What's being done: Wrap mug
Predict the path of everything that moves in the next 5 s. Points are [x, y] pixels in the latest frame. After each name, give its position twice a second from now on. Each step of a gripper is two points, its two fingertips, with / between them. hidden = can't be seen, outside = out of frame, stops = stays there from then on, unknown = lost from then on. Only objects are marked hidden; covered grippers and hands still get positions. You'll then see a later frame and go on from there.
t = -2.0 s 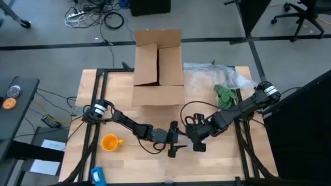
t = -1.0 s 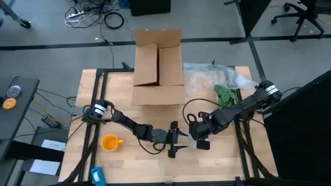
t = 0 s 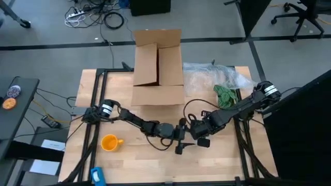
bubble-wrapped reddish mug: [197, 135] [198, 134] [199, 134] [200, 133] [201, 132] [203, 132] [203, 132] [204, 130] [204, 130] [206, 128] [206, 127]
left gripper: [197, 134]/[195, 144] [189, 134]/[188, 144] [182, 133]/[180, 144] [175, 133]/[173, 144] stops
right gripper: [192, 131]/[194, 135] [193, 131]/[195, 135] [194, 130]/[196, 134] [195, 129]/[197, 134] [195, 128]/[198, 133] [198, 125]/[202, 133] [198, 126]/[201, 134] [202, 122]/[206, 131] [198, 123]/[202, 132] [199, 121]/[202, 130] [200, 121]/[203, 130]

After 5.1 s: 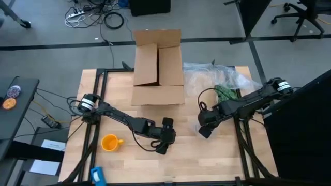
bubble-wrapped reddish mug: [206, 127] [205, 127] [202, 131] [203, 132] [202, 133] [202, 134] [203, 134] [204, 135] [206, 134] stops
left gripper: [174, 133]/[171, 144] [187, 122]/[186, 133] [195, 125]/[194, 136] [198, 129]/[195, 139] [193, 129]/[191, 136] [187, 128]/[185, 132] [181, 126]/[180, 130] stops
right gripper: [200, 121]/[203, 130] [198, 121]/[202, 130] [195, 125]/[199, 134] [194, 127]/[199, 135] [194, 127]/[199, 136] [196, 128]/[200, 137] [197, 129]/[202, 138] [197, 129]/[202, 138] [200, 129]/[206, 137] stops

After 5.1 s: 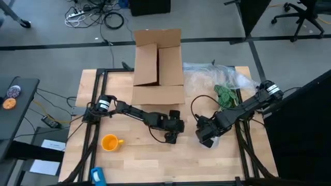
bubble-wrapped reddish mug: [207, 135] [208, 135] [212, 135] [212, 135] [211, 135] [198, 140] [176, 125] [162, 77] [159, 66] [168, 84] [171, 84]
cardboard box: [158, 69] [158, 69] [158, 69] [158, 69] [158, 69] [158, 69] [158, 69] [158, 69] [161, 72] [166, 79] [168, 81]
left gripper: [182, 126]/[181, 130] [182, 126]/[181, 130] [182, 126]/[180, 130] [180, 127]/[178, 131] [177, 127]/[175, 134] [173, 129]/[169, 140] [169, 133]/[164, 146] [172, 131]/[167, 144] [177, 127]/[171, 139] [174, 120]/[170, 130] [170, 118]/[168, 125]
right gripper: [200, 131]/[206, 139] [201, 131]/[206, 139] [204, 131]/[210, 138] [204, 133]/[209, 140] [203, 135]/[207, 141] [195, 137]/[197, 146] [179, 120]/[180, 132] [164, 75]/[163, 86] [160, 61]/[158, 71] [168, 75]/[167, 85] [170, 76]/[169, 87]

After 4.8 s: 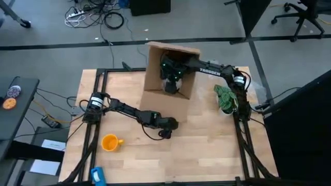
cardboard box: [169, 82] [167, 81] [164, 72] [161, 74] [158, 75] [141, 81] [129, 84] [125, 85] [125, 85] [125, 85] [127, 83]
left gripper: [173, 118]/[170, 127] [166, 117]/[164, 122] [160, 105]/[159, 117] [155, 117]/[155, 130] [157, 141]/[152, 153] [145, 144]/[142, 158] [127, 143]/[121, 156] [115, 139]/[107, 149] [116, 139]/[111, 146] [129, 139]/[126, 143] [146, 137]/[143, 140]
right gripper: [171, 75]/[170, 85] [169, 76]/[168, 90] [166, 72]/[165, 89] [176, 71]/[177, 88] [185, 92]/[187, 108] [171, 94]/[169, 108] [167, 107]/[165, 122] [170, 128]/[170, 143] [174, 141]/[175, 156] [174, 136]/[173, 151] [182, 110]/[180, 124]

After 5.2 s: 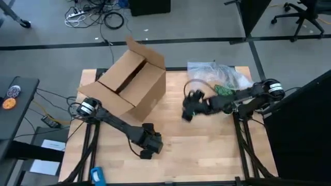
yellow mug: hidden hidden [143, 136] [138, 136] [132, 137] [127, 139] [134, 140] [151, 134] [159, 128] [155, 131] [156, 134]
bubble wrap sheet: [220, 80] [221, 79] [218, 83] [206, 99] [187, 119] [172, 133] [171, 133] [170, 134] [169, 135] [169, 138] [164, 144]
left gripper: [153, 136]/[150, 139] [149, 136]/[146, 139] [145, 136]/[142, 138] [140, 136]/[137, 138] [134, 137]/[131, 139] [130, 139]/[127, 141] [136, 141]/[133, 142] [149, 136]/[146, 137] [158, 130]/[155, 131] [155, 132]/[152, 133] [157, 135]/[154, 136]
right gripper: [185, 100]/[183, 113] [184, 95]/[183, 101] [180, 100]/[179, 102] [172, 132]/[171, 135] [160, 167]/[160, 169] [144, 181]/[145, 183] [150, 179]/[152, 185] [168, 168]/[172, 179] [183, 155]/[188, 165] [184, 147]/[187, 152] [185, 144]/[187, 147]

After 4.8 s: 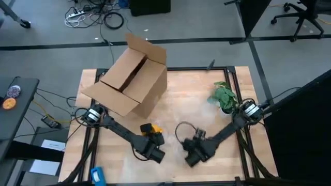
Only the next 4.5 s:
yellow mug: [153, 132] [162, 137] [148, 145] [150, 143] [151, 144] [151, 145] [150, 146] [143, 143] stops
bubble wrap sheet: [168, 140] [158, 150] [178, 146] [183, 143] [184, 142] [183, 142] [183, 142] [177, 139] stops
left gripper: [154, 133]/[151, 134] [162, 138]/[159, 139] [151, 145]/[148, 146] [152, 144]/[149, 145] [153, 144]/[150, 145] [154, 145]/[151, 146] [155, 147]/[147, 145] [143, 150]/[132, 147] [133, 155]/[121, 151] [126, 158]/[114, 154]
right gripper: [184, 143]/[186, 145] [186, 147]/[188, 150] [196, 144]/[198, 147] [191, 146]/[193, 149] [178, 147]/[180, 154] [163, 147]/[164, 154] [158, 146]/[157, 151] [157, 143]/[156, 146] [158, 143]/[157, 147] [158, 142]/[157, 149]

